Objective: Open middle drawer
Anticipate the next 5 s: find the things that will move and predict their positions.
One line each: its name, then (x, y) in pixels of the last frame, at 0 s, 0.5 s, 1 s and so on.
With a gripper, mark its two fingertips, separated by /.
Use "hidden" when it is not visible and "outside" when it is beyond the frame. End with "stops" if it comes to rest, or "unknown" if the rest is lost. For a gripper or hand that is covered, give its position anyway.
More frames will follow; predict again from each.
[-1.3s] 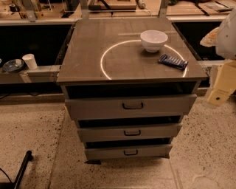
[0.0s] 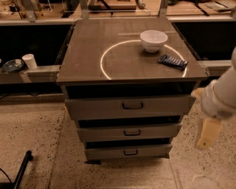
robot gripper with yellow fingers: (192, 92)/(198, 148) (186, 104)/(196, 158) (173, 112)/(185, 164) (157, 120)/(170, 168) (141, 128)/(154, 172) (135, 124)/(145, 164) (129, 120)/(135, 157) (133, 120)/(140, 157) (138, 119)/(145, 156) (143, 119)/(149, 153) (146, 121)/(151, 150)

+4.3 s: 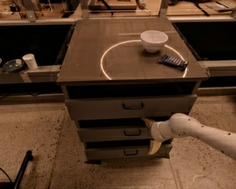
gray drawer with black handle: (129, 130) (129, 130) (129, 130) (129, 133) (129, 136) (129, 138) (129, 138) (129, 138) (130, 142) (130, 146) (130, 148)
robot gripper with yellow fingers: (142, 119)/(149, 154) (145, 120)/(150, 151) (145, 123)/(147, 143) (146, 128)/(147, 141) (147, 134)/(148, 148) (148, 136)/(151, 159) (149, 131)/(155, 169) (150, 135)/(155, 167) (155, 145)/(159, 169) (159, 153)/(164, 177) (162, 156)/(167, 188)

